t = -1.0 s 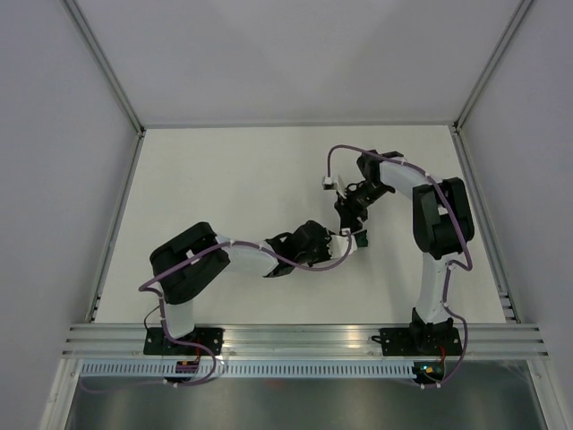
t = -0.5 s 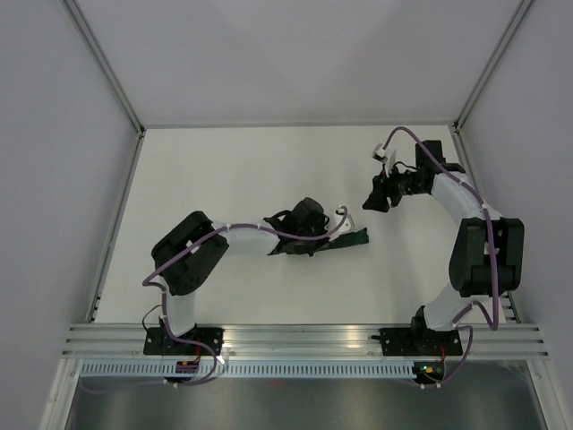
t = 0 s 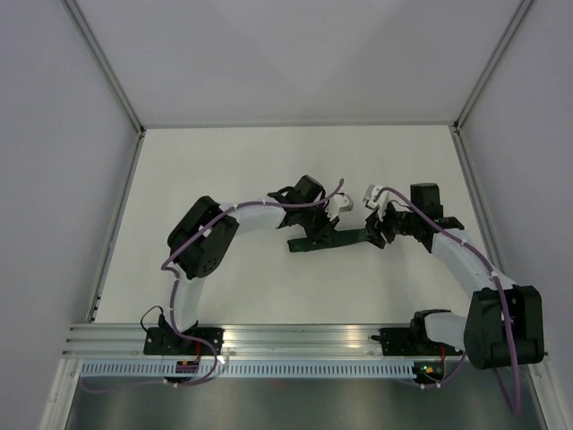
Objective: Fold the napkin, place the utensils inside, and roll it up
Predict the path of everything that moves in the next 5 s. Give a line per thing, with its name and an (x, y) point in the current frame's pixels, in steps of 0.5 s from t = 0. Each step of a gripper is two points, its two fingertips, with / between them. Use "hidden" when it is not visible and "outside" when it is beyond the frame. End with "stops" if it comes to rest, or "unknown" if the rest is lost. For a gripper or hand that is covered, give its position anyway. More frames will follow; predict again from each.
dark green rolled napkin: (329, 239) (328, 247) (328, 254) (328, 252) (327, 251) (325, 246) (327, 244) (327, 245) (331, 239) (334, 235) (338, 230)
robot's left gripper: (331, 242)/(331, 244) (333, 247)/(334, 248) (330, 253)/(332, 256) (325, 247)/(328, 251) (300, 216)/(306, 221) (277, 219)/(286, 221) (299, 245)/(306, 246) (307, 247)/(315, 247) (308, 238)/(316, 237) (310, 229)/(318, 228) (313, 220)/(320, 219)
robot's right gripper: (359, 236)/(365, 221) (343, 253)/(346, 235) (342, 255)/(342, 245) (342, 254)/(342, 248) (340, 253)/(340, 248) (336, 251)/(336, 246) (332, 249)/(333, 245) (327, 250)/(329, 248) (330, 246)/(334, 240) (333, 233)/(340, 228) (339, 225)/(343, 222)

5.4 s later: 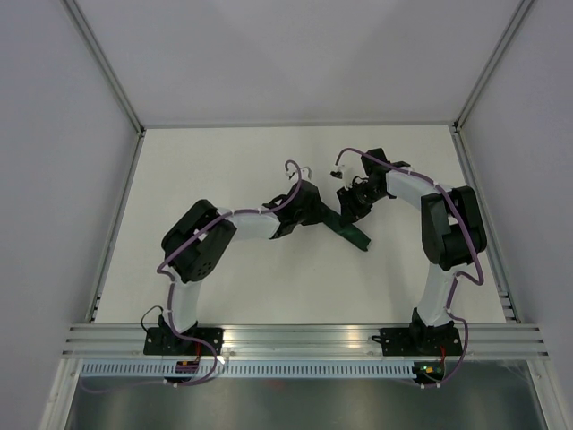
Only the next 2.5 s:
robot's left gripper: (319, 214)/(326, 213) (324, 208)/(331, 207) (331, 202)/(338, 201) (332, 201)/(339, 200) (321, 191)/(329, 190) (291, 183)/(299, 184)
robot's right gripper: (341, 224)/(344, 222) (344, 225)/(350, 220) (343, 226)/(350, 222) (345, 226)/(353, 222) (352, 224)/(360, 220) (388, 190)/(398, 187)

